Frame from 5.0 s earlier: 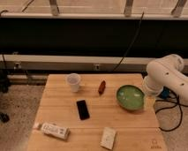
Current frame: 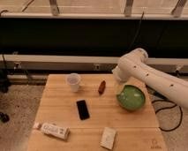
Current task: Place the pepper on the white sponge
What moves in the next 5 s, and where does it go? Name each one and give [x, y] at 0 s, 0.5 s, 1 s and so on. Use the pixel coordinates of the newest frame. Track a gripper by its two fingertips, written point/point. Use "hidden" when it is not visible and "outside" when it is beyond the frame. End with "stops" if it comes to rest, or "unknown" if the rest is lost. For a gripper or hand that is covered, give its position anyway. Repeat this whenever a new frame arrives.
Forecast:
robot's right gripper: [115, 93]/[112, 74] [110, 92]/[108, 74] [107, 92]/[106, 74] [105, 92]/[103, 75] [104, 92]/[103, 75] [102, 93]/[102, 76] [100, 94]/[102, 78] [100, 94]/[102, 79] [99, 95]/[103, 80] stops

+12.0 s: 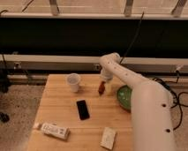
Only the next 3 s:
robot's right gripper: [107, 93]/[100, 81] [106, 94]/[98, 82] [103, 91]/[99, 86] [102, 88]/[101, 88] [102, 88]/[102, 87] [103, 88]/[103, 87] [104, 89]/[103, 89]

